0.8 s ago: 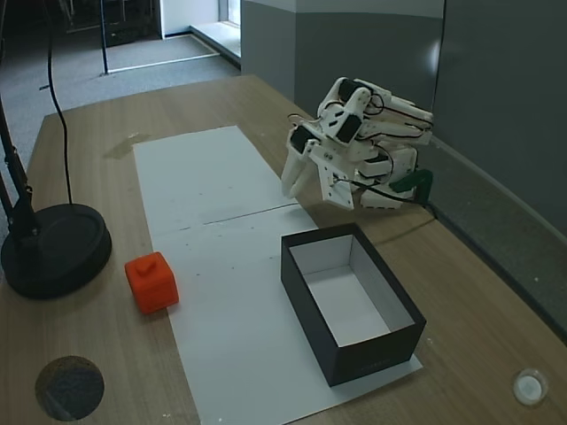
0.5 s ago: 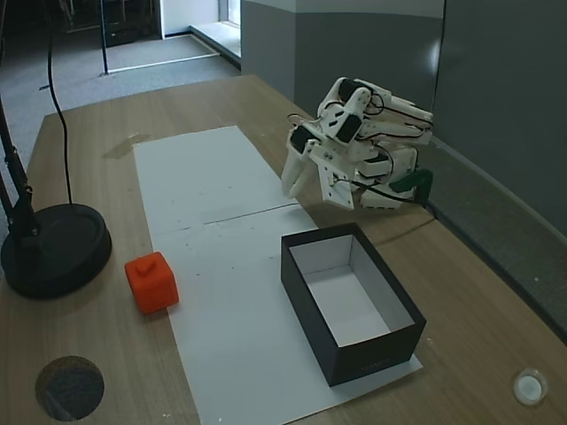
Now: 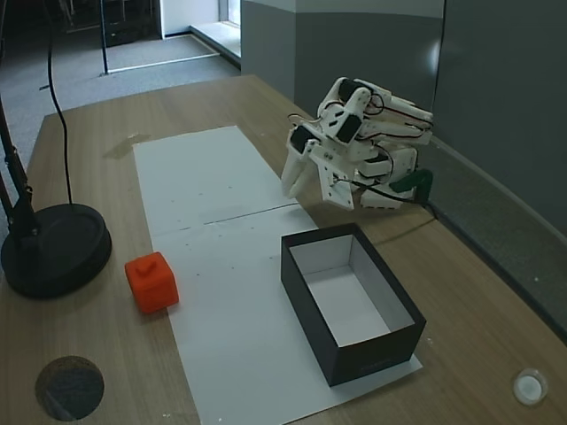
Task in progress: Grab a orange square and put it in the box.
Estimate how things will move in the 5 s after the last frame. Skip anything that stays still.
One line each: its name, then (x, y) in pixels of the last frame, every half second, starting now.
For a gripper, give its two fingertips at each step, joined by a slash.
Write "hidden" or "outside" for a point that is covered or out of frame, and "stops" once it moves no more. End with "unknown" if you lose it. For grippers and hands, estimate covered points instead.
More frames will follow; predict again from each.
white robot gripper: (284, 194)/(291, 197) (284, 194)/(291, 197) (284, 194)/(291, 197) (284, 194)/(291, 197) (284, 194)/(291, 197) (279, 191)/(286, 194) (237, 198)/(258, 201) (186, 208)/(224, 209) (141, 238)/(193, 236) (119, 269)/(174, 267) (125, 276)/(166, 273)

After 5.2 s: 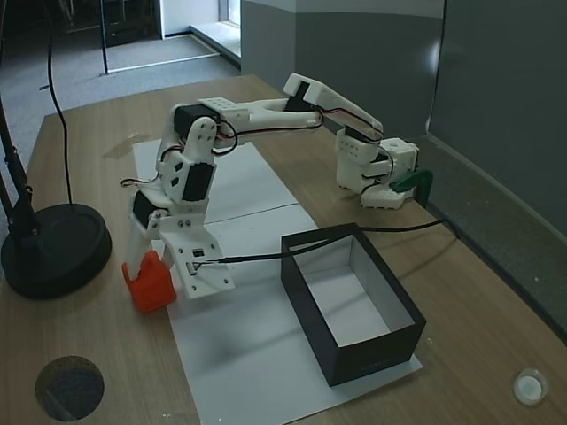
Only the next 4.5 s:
orange cube: (149, 282) (180, 102) (291, 148) (346, 214) (351, 256) (342, 267) (333, 279) stops
white robot gripper: (133, 277)/(164, 272) (175, 78)/(203, 93) (296, 131)/(305, 137) (354, 206)/(354, 202) (358, 251)/(357, 244) (308, 157)/(309, 157) (259, 63)/(260, 69) (275, 82)/(276, 89) (260, 159)/(265, 164) (280, 191)/(286, 195)

